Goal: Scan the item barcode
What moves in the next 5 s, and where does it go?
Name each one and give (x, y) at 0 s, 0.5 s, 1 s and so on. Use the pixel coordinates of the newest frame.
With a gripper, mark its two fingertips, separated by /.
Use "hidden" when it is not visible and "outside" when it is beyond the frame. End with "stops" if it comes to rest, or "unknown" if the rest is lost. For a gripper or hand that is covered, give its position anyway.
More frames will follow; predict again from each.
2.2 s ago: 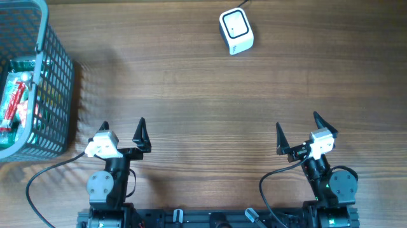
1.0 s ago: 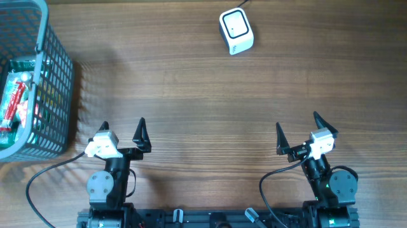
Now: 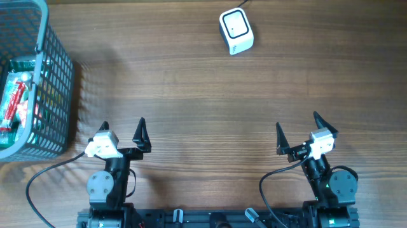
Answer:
robot's left gripper: (108, 121)/(140, 119) (109, 117)/(143, 118) (88, 86)/(130, 84) (69, 46)/(107, 32) (2, 73)/(35, 44) (4, 99)/(35, 73) outside/(19, 68) (6, 117)/(32, 93) (23, 127)/(48, 105) (34, 123)/(46, 113) outside/(10, 86)

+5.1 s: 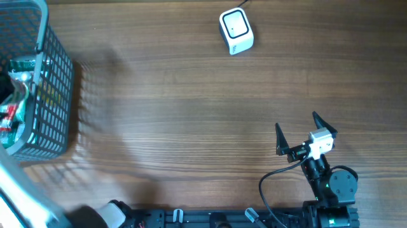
pink tissue pack: hidden hidden (122, 72) hidden hidden hidden hidden hidden hidden (235, 111) (235, 111)
jar with green lid: (13, 92) (71, 91) (129, 91) (164, 96) (193, 103) (226, 113) hidden hidden hidden (234, 118) (234, 118)
robot's left gripper: outside/(0, 78) (18, 73)/(35, 62) (111, 80)/(128, 75) (162, 72)/(179, 71) (184, 92)/(198, 90) (216, 101)/(231, 102) (230, 109)/(245, 112) (224, 105)/(253, 112) (190, 60)/(225, 60) (97, 47)/(132, 33) (46, 55)/(79, 33)

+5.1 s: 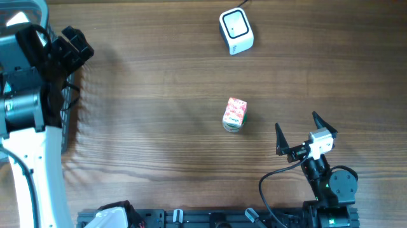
yellow bottle with silver cap: hidden hidden hidden (42, 91) (42, 91) (42, 91) (42, 91) (48, 76) (55, 62) (116, 67) (191, 76)
robot's left gripper: (47, 58)/(79, 35) (53, 66)/(84, 45) (30, 55)/(63, 34) outside/(10, 37) (1, 85)/(27, 62) (24, 92)/(40, 78) (29, 89)/(38, 81) outside/(1, 58) (17, 48)/(34, 42) (128, 53)/(142, 53) (185, 66)/(196, 68)

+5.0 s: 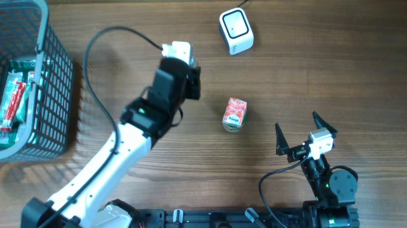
yellow bottle with silver cap: (191, 76) (193, 96) hidden (194, 95) (201, 98) stops
robot's left gripper: (185, 66)/(196, 68) (189, 88)/(201, 89) (186, 91)/(215, 93) (186, 90)/(205, 91) (194, 91)/(205, 92) (188, 89)/(216, 93) (189, 82)/(218, 87) (225, 105)/(245, 115) (227, 106)/(251, 116) (225, 107)/(244, 114) (227, 109)/(240, 114)

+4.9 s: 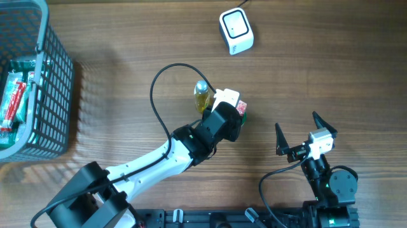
pink tissue pack: (235, 111) (230, 115) (200, 144) (188, 156) stops
robot's left gripper: (225, 109)/(241, 115) (226, 105)/(239, 110) (199, 119)/(214, 122) (191, 116)/(209, 120) (105, 60)/(131, 53) outside outside/(5, 87) outside/(34, 102) (8, 100)/(41, 102) (10, 97)/(42, 96) (15, 97)/(45, 98)

